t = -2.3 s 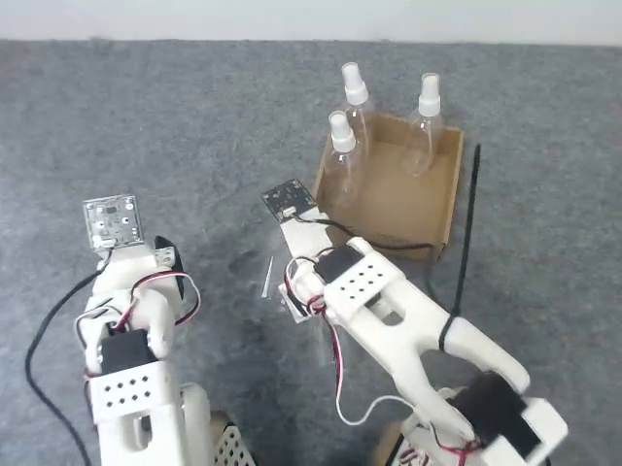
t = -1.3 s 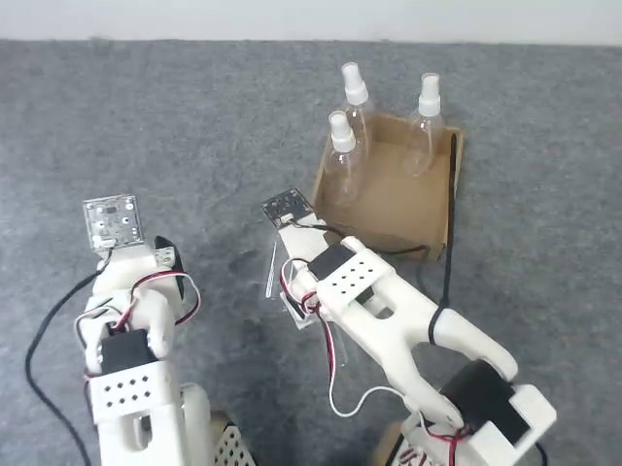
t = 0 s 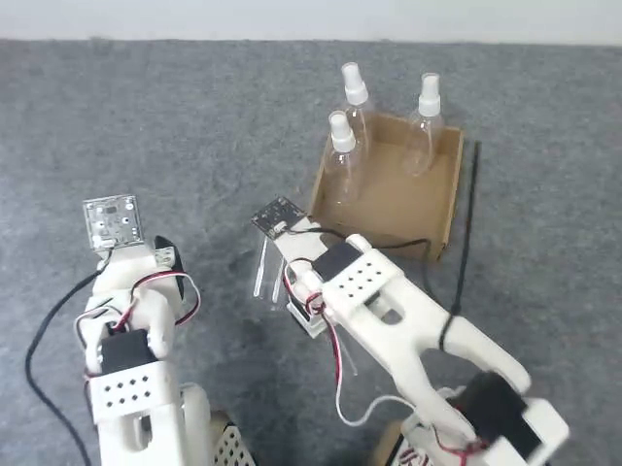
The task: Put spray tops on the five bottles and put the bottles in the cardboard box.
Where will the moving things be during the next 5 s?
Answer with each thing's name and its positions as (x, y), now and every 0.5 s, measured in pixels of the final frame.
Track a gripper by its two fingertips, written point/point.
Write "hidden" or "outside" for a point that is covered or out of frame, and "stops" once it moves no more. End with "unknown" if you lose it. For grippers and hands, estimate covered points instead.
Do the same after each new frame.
clear bottle with white spray top: (316, 311) (305, 290) (295, 269) (293, 257) (297, 257) (300, 259) (298, 260) (294, 259) (296, 259) (297, 256) (304, 203)
left gripper: (146, 239)/(158, 236) (148, 221)/(172, 219) (150, 204)/(186, 203) (175, 180)/(217, 180) (221, 181)/(258, 185) (243, 201)/(279, 210) (243, 197)/(278, 204) (212, 165)/(249, 168) (234, 181)/(271, 187) (196, 173)/(238, 177) (198, 210)/(238, 216)
right gripper: (293, 315)/(331, 294) (283, 297)/(324, 276) (274, 280)/(316, 258) (271, 270)/(317, 249) (273, 270)/(321, 249) (276, 270)/(321, 250) (273, 273)/(320, 252) (272, 272)/(317, 252) (274, 275)/(318, 254) (277, 269)/(321, 248) (278, 215)/(322, 187)

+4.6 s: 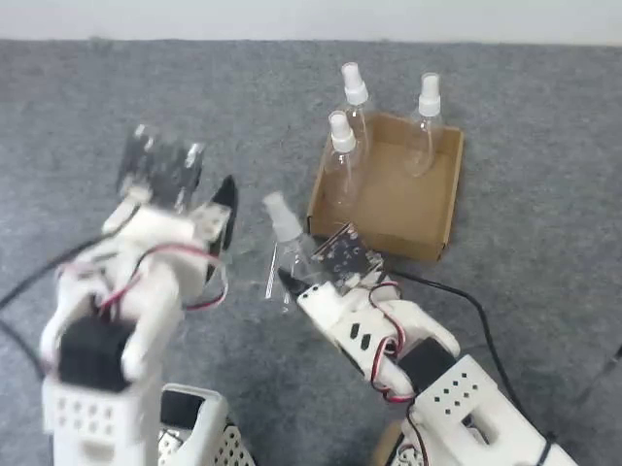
clear bottle with white spray top: (297, 255) (306, 190) (287, 167) (284, 190) (317, 208) (394, 186) (434, 169) (425, 166) (423, 165) hidden hidden
left gripper: (189, 172)/(231, 175) (200, 219)/(239, 226) (228, 225)/(286, 245) (234, 224)/(297, 249) stops
right gripper: (278, 268)/(322, 247) (278, 202)/(323, 172) (260, 181)/(306, 154) (255, 202)/(305, 182) (283, 210)/(336, 195) (363, 175)/(412, 166) (410, 153)/(454, 150) (403, 155)/(446, 151) (400, 158)/(443, 154) (400, 164)/(444, 158) (400, 169)/(444, 162)

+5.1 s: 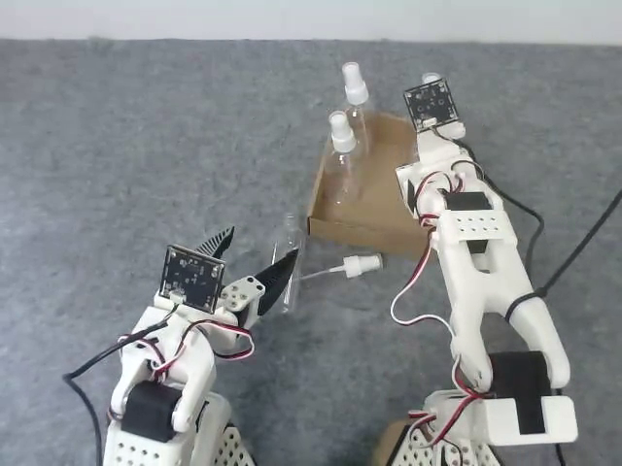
left gripper: (235, 226)/(298, 249) (235, 226)/(298, 249) (235, 226)/(298, 249) (235, 226)/(298, 249) (235, 226)/(298, 249) (235, 226)/(298, 249) (235, 226)/(298, 249) (223, 232)/(284, 251) (304, 245)/(340, 279) (356, 248)/(379, 285) (358, 249)/(375, 288)
right gripper: (400, 170)/(444, 163) (399, 171)/(446, 163) (398, 171)/(447, 163) (399, 164)/(450, 156) (399, 149)/(450, 141) (392, 166)/(444, 152) (384, 218)/(435, 196) (403, 275)/(450, 256) (449, 315)/(494, 305) (457, 329)/(502, 321) (456, 329)/(502, 321)

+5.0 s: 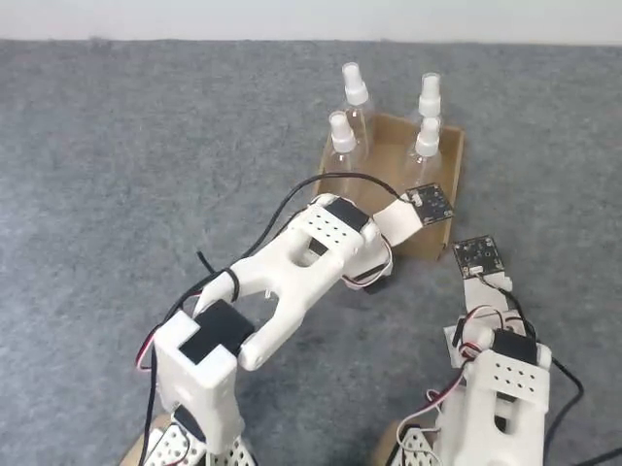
clear plastic bottle: hidden hidden hidden hidden (278, 268) (277, 268) (277, 265) (285, 261) (329, 252) (373, 244) hidden
left gripper: (358, 249)/(375, 288) (357, 252)/(370, 279) (353, 251)/(362, 267) (315, 224)/(328, 234) (201, 225)/(214, 226) (146, 246)/(159, 244) (145, 248)/(157, 246) (151, 248)/(164, 246) (155, 249)/(167, 247) (158, 249)/(170, 248) (181, 251)/(195, 251)
right gripper: (456, 329)/(502, 321) (456, 329)/(502, 321) (456, 330)/(501, 322) (453, 331)/(499, 323) (416, 298)/(461, 282) (328, 263)/(369, 242) (270, 255)/(313, 245) (262, 256)/(307, 259) (307, 247)/(347, 242) (352, 237)/(388, 225) (412, 260)/(444, 247)

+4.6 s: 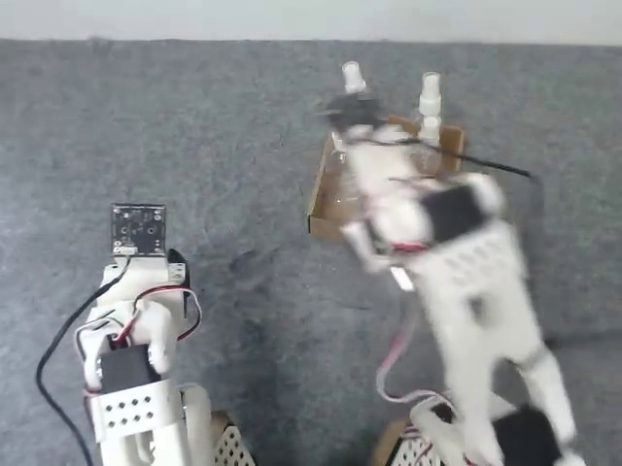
left gripper: (158, 249)/(171, 249) (187, 251)/(201, 252) (215, 252)/(230, 255) (232, 253)/(248, 257) (222, 246)/(263, 251) (222, 251)/(268, 258) (224, 246)/(255, 251) (223, 244)/(240, 247) (219, 257)/(236, 260) (219, 257)/(236, 261) (219, 251)/(237, 254)
right gripper: (362, 235)/(396, 221) (424, 266)/(456, 254) (486, 298)/(517, 286) (526, 314)/(557, 304) (532, 311)/(563, 301) (529, 318)/(570, 306) (534, 309)/(576, 296) (538, 297)/(580, 283) (534, 296)/(576, 282) (530, 305)/(569, 286) (524, 290)/(560, 276)

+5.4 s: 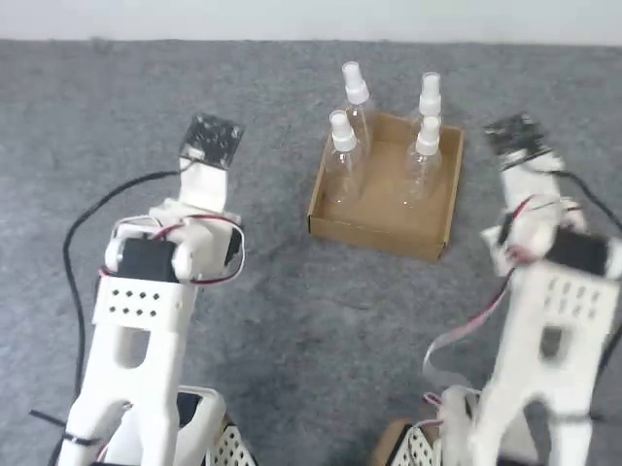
clear plastic bottle: hidden hidden hidden (253, 286) (257, 281) (264, 272) (270, 264) stops
white spray top with tube: hidden (178, 207) (107, 187) (144, 168) (179, 171) (212, 189) (242, 206) (251, 216) (253, 221) (254, 224) (253, 226)
left gripper: (216, 225)/(233, 228) (169, 149)/(198, 151) (68, 132)/(103, 126) (106, 116)/(136, 110) (146, 125)/(173, 119) (186, 150)/(213, 145) (223, 171)/(248, 169) (233, 174)/(267, 177) (202, 162)/(241, 162) (195, 164)/(231, 165) (209, 173)/(242, 177)
right gripper: (498, 244)/(533, 233) (343, 238)/(384, 214) (252, 275)/(285, 246) (226, 282)/(255, 247) (221, 279)/(249, 242) (229, 268)/(258, 234) (236, 259)/(267, 228) stops

